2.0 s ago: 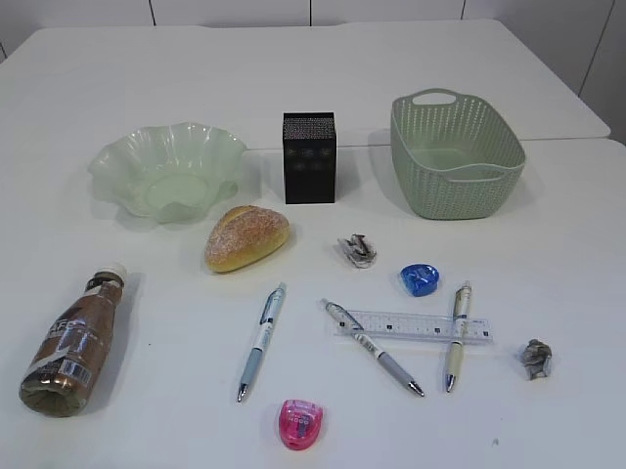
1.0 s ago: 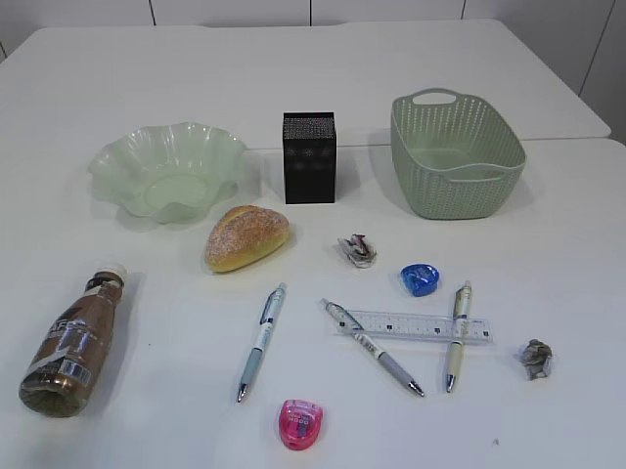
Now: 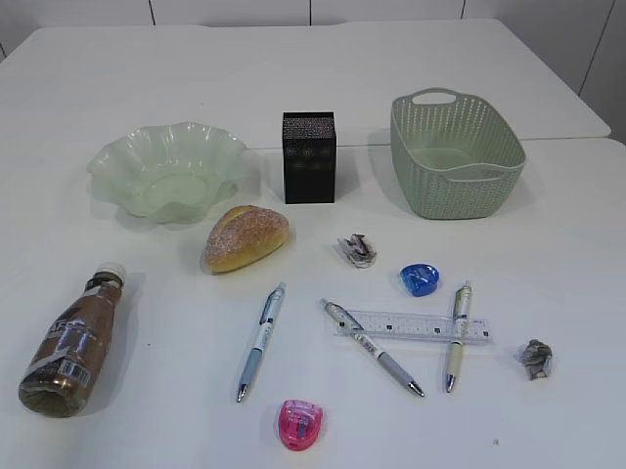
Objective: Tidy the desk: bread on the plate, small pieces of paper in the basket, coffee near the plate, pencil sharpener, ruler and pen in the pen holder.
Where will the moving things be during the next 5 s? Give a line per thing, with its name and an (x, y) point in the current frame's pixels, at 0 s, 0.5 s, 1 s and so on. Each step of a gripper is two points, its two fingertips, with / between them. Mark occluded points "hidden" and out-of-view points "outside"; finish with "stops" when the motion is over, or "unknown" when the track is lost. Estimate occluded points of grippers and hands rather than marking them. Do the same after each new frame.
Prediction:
sugared bread roll: (246, 238) (246, 238) (246, 238) (246, 238) (246, 238) (246, 238) (246, 238) (246, 238) (246, 238) (250, 235) (279, 186)
robot's left gripper: outside outside outside/(28, 64) (96, 151)/(143, 171) (183, 146)/(224, 170) (212, 179)/(249, 201) (222, 190)/(258, 212) (233, 217)/(268, 237) (236, 231)/(270, 251) (246, 238)/(261, 247) (276, 187)/(289, 191)

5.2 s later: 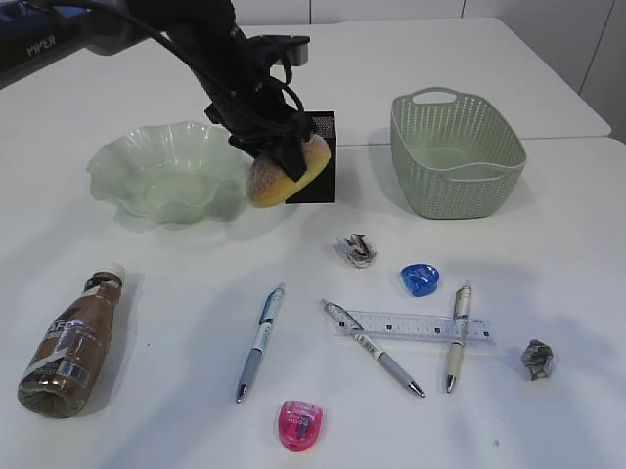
sugared bread roll: (289, 171) (245, 130) (197, 145) (152, 160) (158, 172) (161, 176) (167, 172) stops
robot's left gripper: (287, 169)/(300, 172) (230, 121)/(245, 125) (147, 110)/(164, 113) (147, 159)/(162, 160) (148, 163)/(180, 165) (142, 162)/(182, 161) (134, 150)/(175, 149) (89, 29)/(137, 26) outside outside outside
robot's right gripper: outside outside outside outside outside outside outside outside outside (620, 299)/outside (564, 331)/(624, 340)

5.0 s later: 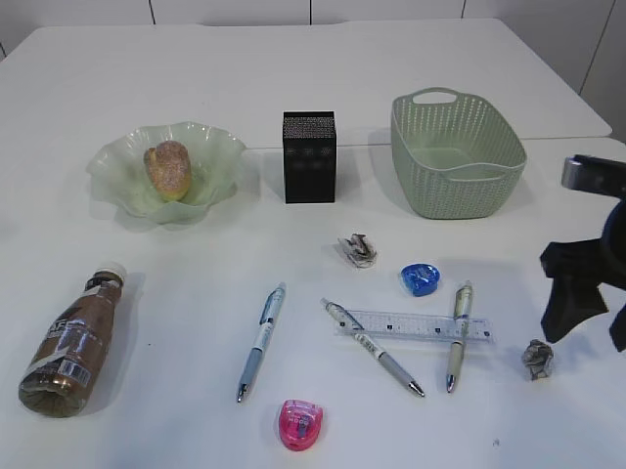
crumpled grey paper ball: (537, 359) (537, 359) (537, 359) (537, 359) (537, 359) (537, 359) (537, 359) (547, 364) (552, 357) (540, 281) (512, 184)
robot's right gripper: (556, 335)/(618, 343) (519, 351)/(576, 355) (520, 355)/(576, 355) (517, 359)/(571, 359) (525, 356)/(575, 353) (524, 365)/(573, 363) (525, 365)/(570, 363) (542, 366)/(556, 365) (560, 370)/(564, 369) (542, 275)/(545, 275) (527, 106)/(530, 106)

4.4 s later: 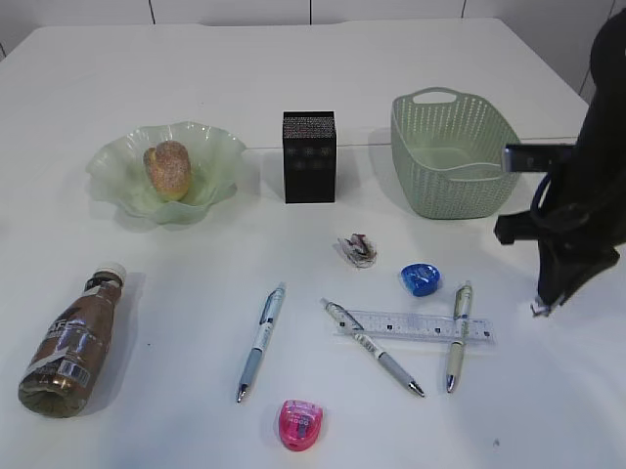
crumpled grey paper ball: (546, 300) (518, 204) (490, 107) (481, 139) (472, 170) (469, 178) stops
robot's right gripper: (549, 300)/(553, 300) (534, 151)/(538, 150) (492, 106)/(495, 106) (460, 118)/(463, 118) (437, 129)/(476, 126) (412, 87)/(453, 90) (361, 97)/(399, 93) (351, 159)/(389, 150) (334, 227)/(369, 215) (344, 248)/(377, 231) (342, 252)/(374, 236)

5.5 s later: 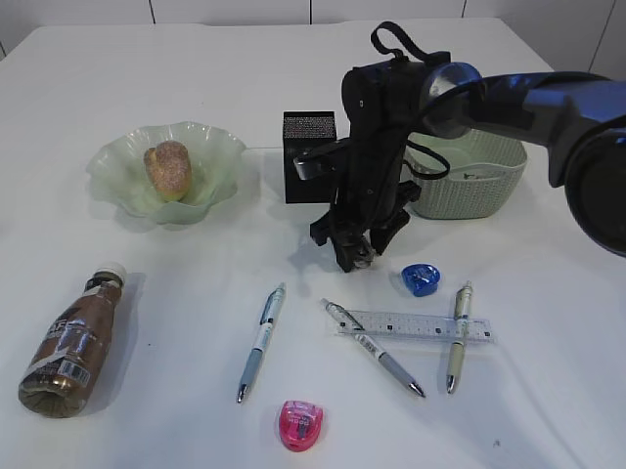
crumpled reddish-white paper ball: (358, 250) (356, 248) (348, 227) (399, 166) (464, 105) (460, 140) (439, 163) stops
robot's left gripper: outside outside outside outside outside outside outside outside (8, 174)/(63, 171) (50, 244)/(100, 243) (43, 300)/(94, 299)
robot's right gripper: (344, 265)/(373, 250) (355, 255)/(361, 252) (342, 234)/(346, 233) (370, 167)/(373, 166) (472, 108)/(475, 107) (458, 139)/(474, 138) (443, 144)/(488, 139) (461, 86)/(509, 84) (518, 36)/(579, 40) (541, 50)/(605, 55) (541, 50)/(604, 55)

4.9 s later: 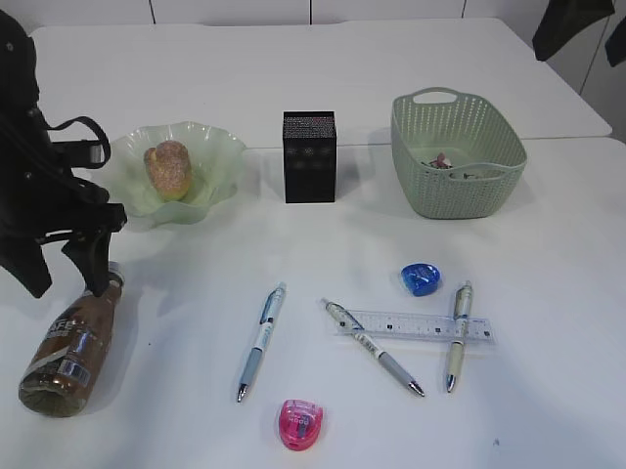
brown coffee bottle: (72, 344) (72, 344) (72, 344) (72, 344) (72, 344) (71, 345) (68, 338) (62, 321) (30, 230) (4, 116) (2, 84)
robot's left gripper: (43, 297)/(93, 296) (50, 311)/(100, 309) (66, 323)/(114, 321) (71, 327)/(118, 325) (74, 329)/(118, 327) (81, 332)/(111, 332) (79, 339)/(105, 339) (76, 308)/(102, 307) (27, 212)/(56, 211) outside outside

